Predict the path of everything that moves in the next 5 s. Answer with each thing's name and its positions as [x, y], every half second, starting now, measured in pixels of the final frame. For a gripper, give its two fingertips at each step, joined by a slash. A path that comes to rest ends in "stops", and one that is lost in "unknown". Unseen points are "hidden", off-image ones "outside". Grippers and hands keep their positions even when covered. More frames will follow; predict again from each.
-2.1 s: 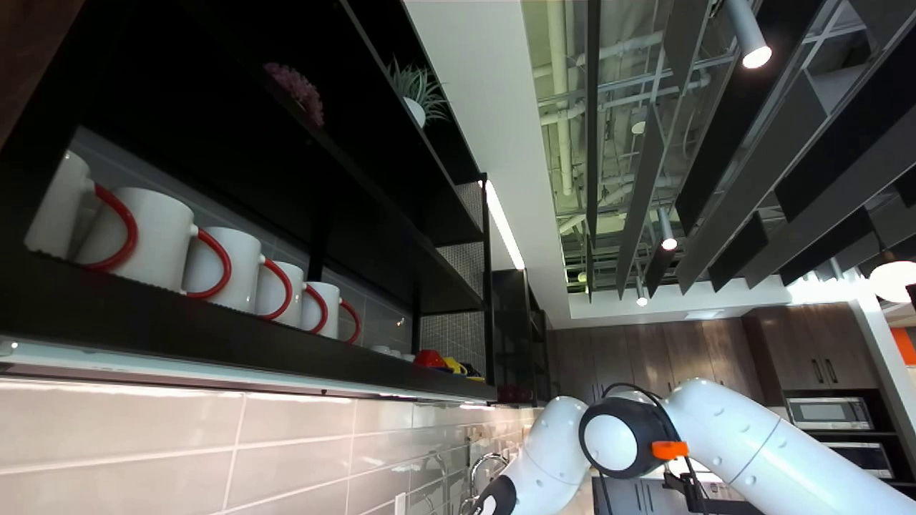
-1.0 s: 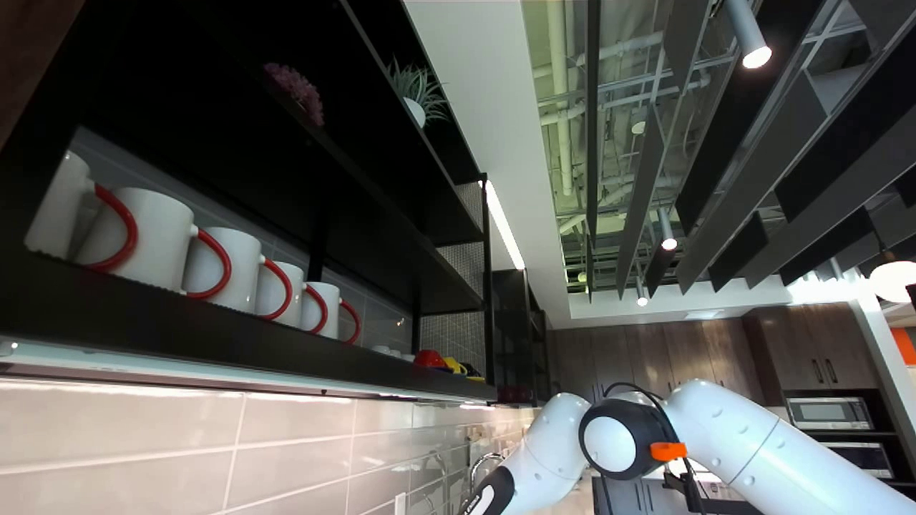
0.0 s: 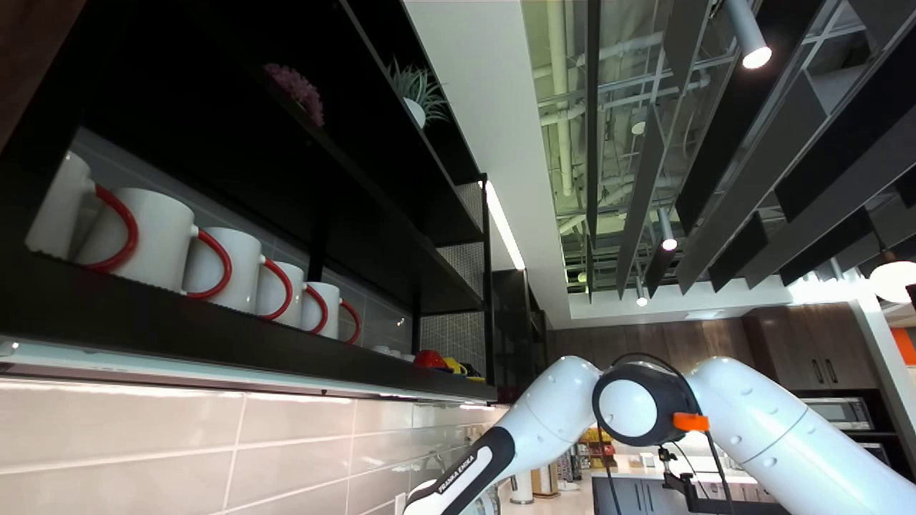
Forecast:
white plate: hidden hidden hidden hidden hidden hidden hidden [469, 508] [466, 496] [456, 473] [457, 450]
gripper: outside outside outside outside outside outside outside outside outside [484, 512]/[485, 514] [485, 469]/[485, 471]

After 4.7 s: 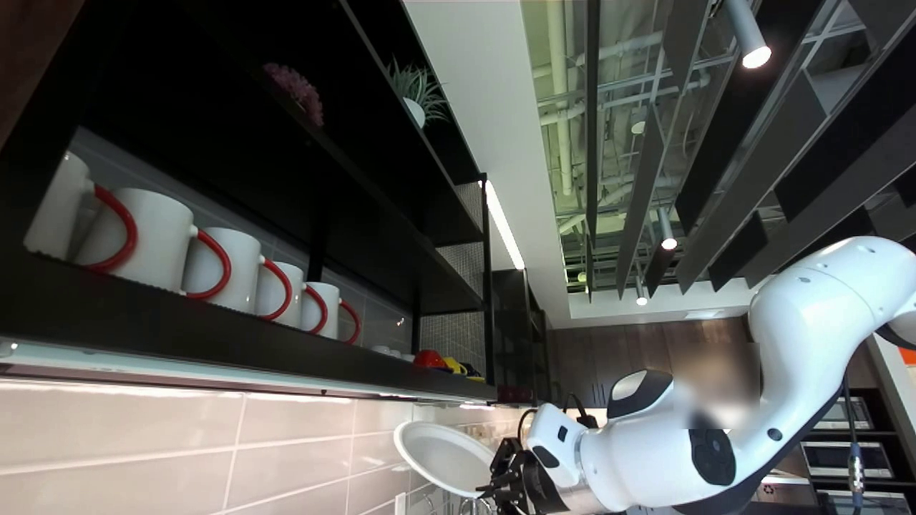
white plate: [449, 459] [463, 442] [471, 429] [483, 389] [488, 359] [484, 338] [464, 328] [442, 322] [429, 324] [418, 334] [406, 345]
gripper: [479, 491]/[480, 492] [494, 466]/[494, 468] [502, 452]/[502, 453] [517, 395]/[518, 397] [518, 387]/[518, 388] [509, 347]/[510, 348] [488, 337]/[488, 338] [466, 329]/[466, 330] [447, 331]/[447, 332] [444, 335]/[444, 336] [429, 350]/[429, 350]

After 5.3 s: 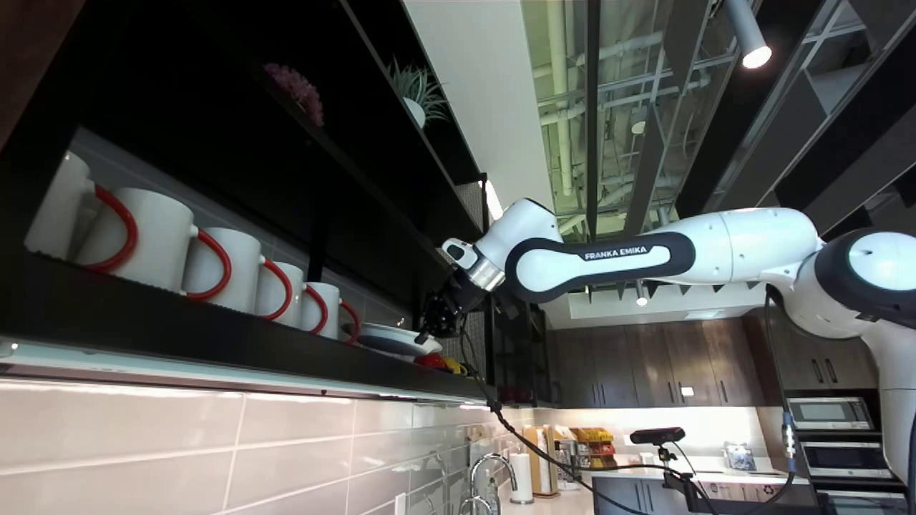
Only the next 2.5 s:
gripper: [418, 340]/[418, 341] [412, 341]/[415, 347] [408, 329]/[420, 352] [419, 322]/[438, 349] [439, 312]/[447, 334] [455, 330]/[451, 346]

